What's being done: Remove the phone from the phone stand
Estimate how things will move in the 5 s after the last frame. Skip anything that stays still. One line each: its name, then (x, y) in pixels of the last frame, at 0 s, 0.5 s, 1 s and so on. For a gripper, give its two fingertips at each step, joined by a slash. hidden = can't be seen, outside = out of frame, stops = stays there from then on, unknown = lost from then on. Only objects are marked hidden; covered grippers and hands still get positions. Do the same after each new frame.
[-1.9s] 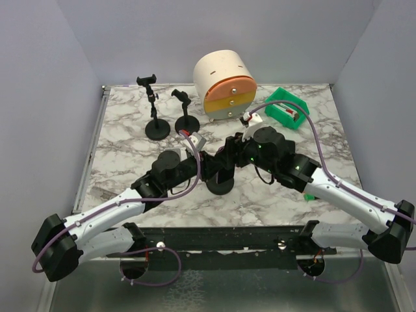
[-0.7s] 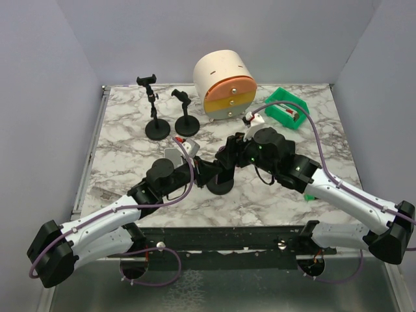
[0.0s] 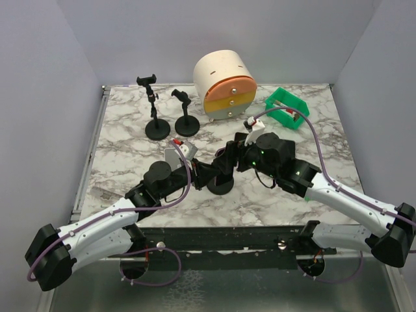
black phone with purple edge: (224, 164) (224, 164) (223, 163) (223, 162) (223, 162) (222, 161) (216, 158) (213, 159) (213, 160) hidden hidden
black round-base phone stand: (221, 178) (221, 178) (221, 177) (221, 177) (221, 177) (220, 176) (217, 172) stops
robot's left gripper: (216, 167)/(218, 169) (217, 167)/(219, 169) (202, 160)/(216, 168) (207, 162)/(224, 173) (205, 159)/(216, 164) (211, 161)/(212, 162) (199, 157)/(199, 157) (200, 160)/(200, 160) (207, 163)/(207, 163) (186, 158)/(204, 164) (167, 156)/(186, 162)
robot's right gripper: (215, 159)/(234, 152) (214, 158)/(229, 151) (215, 157)/(229, 150) (215, 154)/(230, 148) (215, 153)/(231, 148) (215, 152)/(231, 147) (225, 152)/(225, 152) (220, 153)/(234, 148) (213, 154)/(233, 149) (216, 153)/(236, 147) (205, 154)/(231, 151)

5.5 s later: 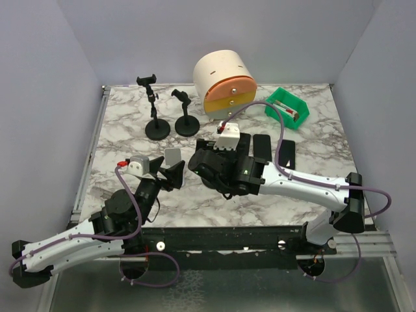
black phone with purple edge: hidden hidden hidden hidden (226, 166) (229, 171) (232, 176) (233, 178) (228, 182) (225, 173) (220, 165)
black round-base phone stand: (214, 172) (214, 172) (214, 172) (214, 172) (226, 179) (231, 185) (231, 189) (227, 189) (231, 189) (224, 184) (219, 177)
robot's left gripper: (164, 157)/(184, 161) (165, 157)/(184, 161) (165, 157)/(185, 162) (166, 158)/(185, 162) (181, 160)/(200, 169) (217, 169)/(231, 185) (223, 173)/(228, 179) (225, 177)/(228, 181) (224, 184)/(226, 188) (219, 174)/(222, 177) (213, 167)/(217, 169)
robot's right gripper: (200, 154)/(227, 155) (201, 151)/(227, 154) (202, 149)/(227, 151) (203, 148)/(224, 149) (217, 157)/(237, 150) (219, 165)/(237, 154) (221, 170)/(239, 159) (220, 175)/(237, 162) (232, 176)/(232, 176) (224, 170)/(244, 153) (212, 155)/(237, 145)

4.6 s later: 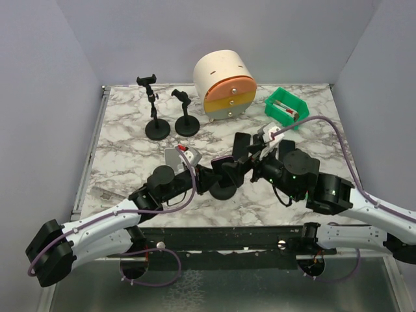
black phone with purple edge: (224, 171) (220, 164) (217, 161) (217, 161) (217, 161) (217, 162) (216, 164) (216, 164) (216, 164) (219, 166) (222, 167)
black round-base phone stand: (223, 183) (218, 177) (216, 174) (216, 174) (216, 174) (215, 174) (214, 174) (214, 174) (214, 174) (217, 176) (222, 178)
robot's left gripper: (218, 171)/(221, 174) (212, 166)/(216, 168) (211, 165)/(215, 167) (209, 164)/(213, 166) (206, 161)/(215, 166) (183, 156)/(203, 167) (154, 158)/(176, 166) (155, 160)/(178, 166) (156, 160)/(178, 167) (173, 160)/(195, 169) (199, 162)/(218, 174)
robot's right gripper: (222, 164)/(244, 147) (211, 155)/(236, 145) (202, 156)/(227, 146) (199, 152)/(224, 142) (201, 150)/(226, 140) (207, 156)/(230, 143) (203, 162)/(225, 148) (202, 160)/(224, 147) (203, 160)/(221, 149) (207, 161)/(225, 150) (213, 162)/(232, 152)

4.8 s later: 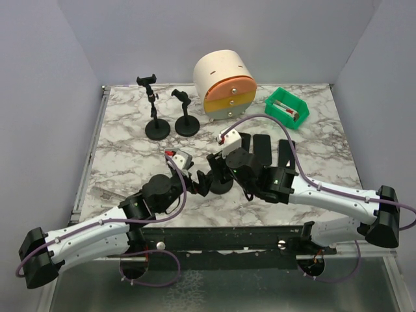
black phone with purple edge: (222, 167) (223, 168) (223, 167) (222, 167) (219, 168) (220, 170) (223, 174) (225, 178) (227, 177) (229, 176) (224, 194)
black round-base phone stand: (220, 177) (223, 179) (223, 179) (221, 179) (223, 182) (225, 184) (225, 186) (226, 187) (228, 186) (232, 185) (226, 200)
robot's left gripper: (194, 162)/(215, 174) (199, 164)/(216, 175) (209, 170)/(218, 176) (211, 171)/(213, 172) (209, 171)/(211, 172) (205, 168)/(206, 168) (200, 163)/(209, 169) (210, 166)/(216, 171) (215, 167)/(215, 167) (217, 164)/(217, 164) (204, 157)/(214, 166)
robot's right gripper: (211, 162)/(229, 152) (213, 162)/(232, 153) (211, 161)/(230, 153) (209, 163)/(227, 155) (212, 167)/(228, 159) (219, 167)/(221, 166) (229, 175)/(231, 173) (227, 176)/(229, 174) (227, 175)/(229, 173) (228, 175)/(230, 172) (228, 189)/(228, 186)

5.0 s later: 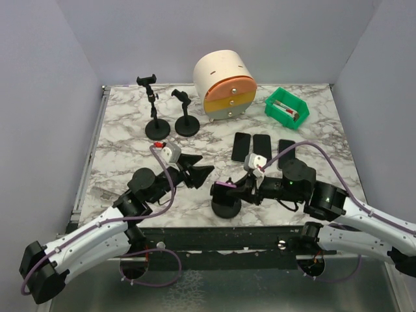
black phone with purple edge: (224, 194) (224, 197) (224, 199) (223, 194) (225, 181) (227, 169) (224, 160) (219, 159) (222, 165) (223, 165) (225, 165)
black round-base phone stand: (226, 200) (229, 204) (228, 206) (226, 204) hidden hidden hidden (220, 178) (219, 185) (222, 187) (225, 189)
robot's left gripper: (203, 157)/(214, 166) (206, 161)/(213, 187) (220, 183)/(219, 204) (222, 195)/(222, 196) (216, 174)/(216, 174) (230, 158)/(231, 159) (224, 155)/(225, 155) (218, 155)/(219, 155) (221, 161)/(222, 161) stops
robot's right gripper: (228, 190)/(228, 187) (228, 196)/(228, 193) (225, 198)/(225, 195) (225, 196)/(225, 192) (236, 181)/(249, 156) (245, 163)/(266, 149) (231, 185)/(245, 164) (222, 191)/(235, 170) (219, 189)/(232, 168) (217, 188)/(231, 167) (214, 183)/(225, 165)

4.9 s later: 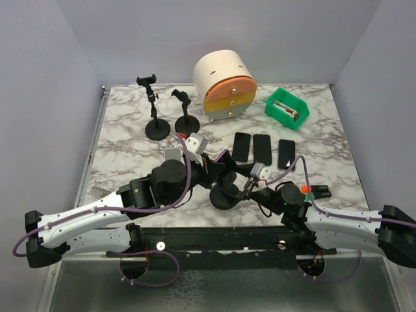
black phone with purple edge: (225, 165) (226, 165) (227, 166) (227, 167) (223, 172) (219, 178) (215, 182) (215, 182) (215, 183) stops
black round-base phone stand: (225, 189) (225, 190) (225, 191) (225, 192) (223, 193) (221, 193) stops
robot's left gripper: (223, 164)/(223, 164) (206, 155)/(224, 162) (203, 167)/(220, 173) (212, 171)/(221, 174) (215, 175)/(219, 176) (209, 181)/(213, 183) (207, 183)/(208, 183) stops
robot's right gripper: (215, 184)/(227, 165) (214, 186)/(225, 169) (218, 178)/(231, 164) (219, 179)/(232, 164) (218, 182)/(230, 167) (216, 190)/(225, 175) (218, 194)/(224, 182) (229, 189)/(238, 172) (213, 178)/(224, 160) (207, 183)/(214, 171) (209, 181)/(210, 179)

